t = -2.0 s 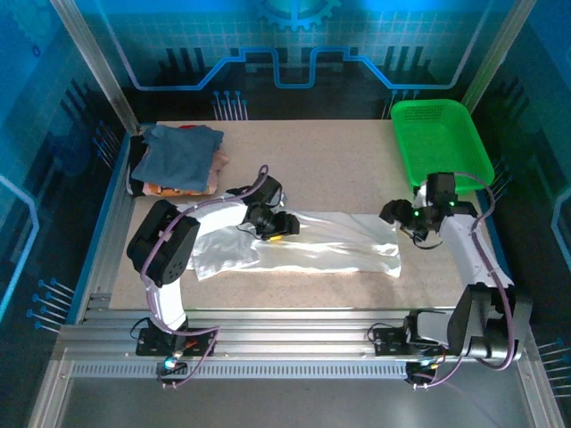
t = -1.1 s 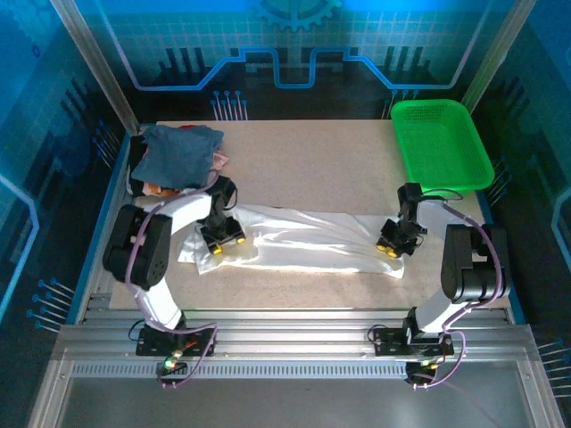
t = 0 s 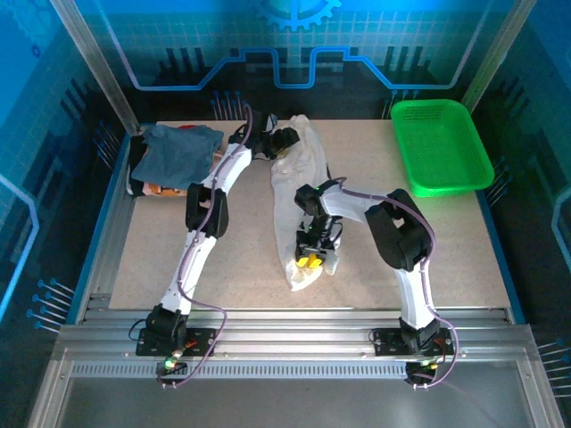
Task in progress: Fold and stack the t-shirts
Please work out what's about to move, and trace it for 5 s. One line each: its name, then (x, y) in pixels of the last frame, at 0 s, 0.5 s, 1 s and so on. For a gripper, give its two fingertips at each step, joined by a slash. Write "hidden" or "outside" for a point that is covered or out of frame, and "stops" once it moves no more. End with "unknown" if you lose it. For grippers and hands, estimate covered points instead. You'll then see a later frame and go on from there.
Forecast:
robot's left gripper: (284, 150)/(296, 141) (278, 143)/(290, 132) (264, 109)/(280, 93) (250, 253)/(269, 241) (262, 274)/(278, 263) (264, 277)/(278, 268) (265, 281)/(276, 275) (253, 297)/(266, 288) (257, 297)/(271, 288) (277, 294)/(289, 289) (289, 289)/(290, 288)
robot's right gripper: (302, 266)/(309, 267) (275, 273)/(288, 276) (308, 242)/(326, 244) (309, 259)/(325, 262) (309, 271)/(325, 272) (311, 283)/(328, 284) (321, 293)/(324, 293) (320, 292)/(326, 293) (320, 293)/(326, 293) stops

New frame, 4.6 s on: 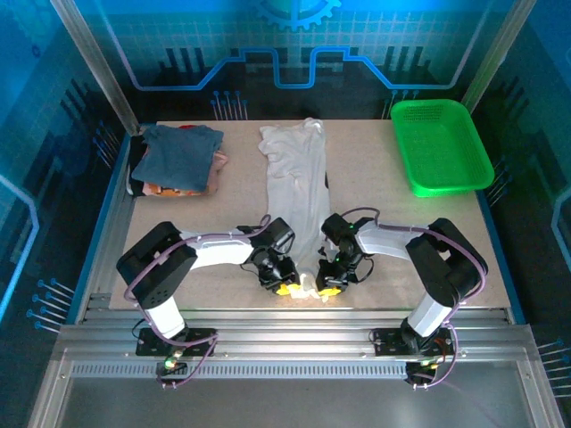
white t-shirt with black print: (297, 208) (297, 210) (295, 202) (293, 193) (292, 188) stops
robot's left gripper: (290, 291)/(297, 288) (281, 292)/(282, 291) (274, 295)/(274, 295) (274, 235)/(275, 235) (274, 202)/(275, 202) (275, 195)/(275, 195) (256, 102)/(265, 82) (242, 208)/(259, 189) (255, 241)/(271, 225) (261, 240)/(276, 226) (268, 232)/(270, 231)
robot's right gripper: (321, 293)/(325, 293) (327, 294)/(328, 294) (324, 293)/(324, 293) (321, 236)/(321, 236) (320, 198)/(321, 198) (318, 195)/(319, 195) (332, 106)/(343, 118) (330, 207)/(349, 216) (313, 232)/(330, 240) (309, 227)/(324, 235) (313, 228)/(316, 229)

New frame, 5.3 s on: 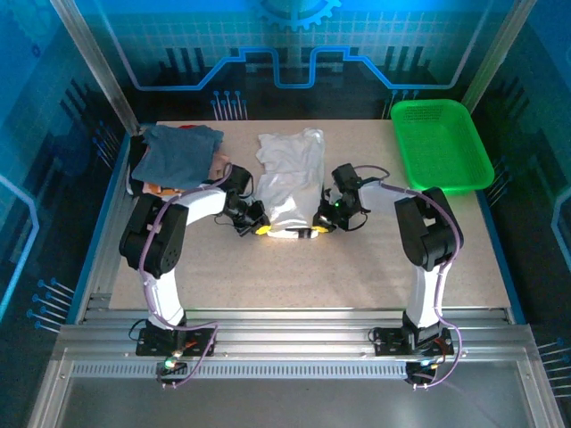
white t-shirt with black print: (291, 185) (290, 213) (290, 222) (292, 217) (293, 213) (293, 212) (294, 207) stops
robot's left gripper: (268, 229)/(268, 229) (261, 239)/(261, 239) (254, 276)/(255, 276) (262, 220)/(262, 220) (266, 203)/(266, 203) (269, 191)/(270, 191) (246, 132)/(260, 109) (257, 166)/(265, 160) (276, 184)/(277, 184) (266, 172)/(276, 166) (234, 186)/(258, 176)
robot's right gripper: (314, 228)/(314, 228) (315, 242)/(315, 242) (317, 277)/(317, 277) (323, 229)/(323, 229) (323, 202)/(323, 202) (322, 194)/(322, 194) (332, 129)/(346, 142) (325, 184)/(331, 187) (316, 206)/(319, 207) (310, 198)/(324, 206) (324, 179)/(351, 183)

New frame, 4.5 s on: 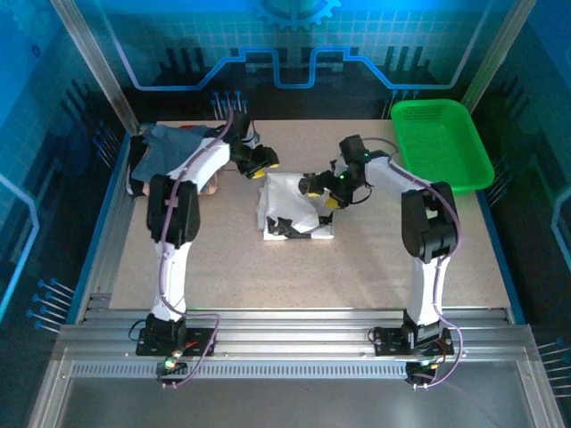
white t-shirt with black print: (296, 206) (296, 206) (296, 206) (297, 205) (297, 203) (246, 171) (235, 160) (215, 150) (199, 144) (188, 139) (184, 139)
robot's left gripper: (263, 172)/(275, 165) (235, 191)/(259, 182) (253, 196)/(277, 189) (266, 193)/(286, 191) (277, 189)/(278, 189) (250, 146)/(252, 147) (228, 132)/(230, 133) (205, 123)/(207, 123) (193, 119)/(195, 119) (181, 116)/(183, 116) (174, 110)/(176, 110)
robot's right gripper: (310, 195)/(325, 204) (325, 185)/(352, 188) (327, 213)/(354, 217) (325, 215)/(350, 219) (331, 208)/(355, 213) (331, 203)/(353, 209) (331, 203)/(354, 209) (331, 202)/(353, 209) (326, 198)/(349, 206) (321, 196)/(345, 204) (317, 197)/(341, 205)

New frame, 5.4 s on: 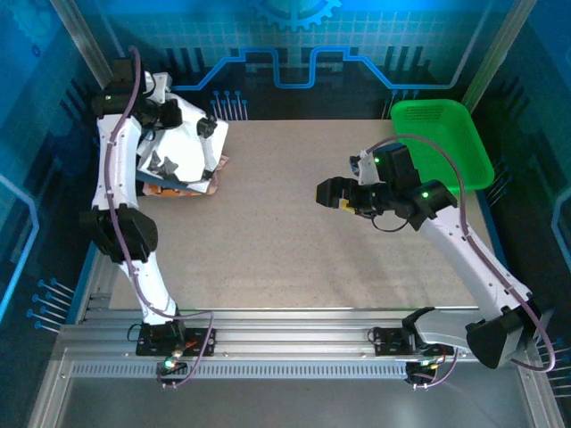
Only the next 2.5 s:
white t-shirt with black print: (182, 143) (179, 148) (176, 153) stops
robot's left gripper: (175, 119)/(177, 119) (150, 134)/(163, 124) (94, 110)/(99, 86) (127, 169)/(147, 150) (164, 214)/(191, 203) (182, 207)/(211, 204)
robot's right gripper: (317, 197)/(341, 205) (317, 193)/(343, 201) (311, 189)/(339, 194) (398, 194)/(430, 204) (390, 213)/(421, 218) (373, 202)/(403, 200)

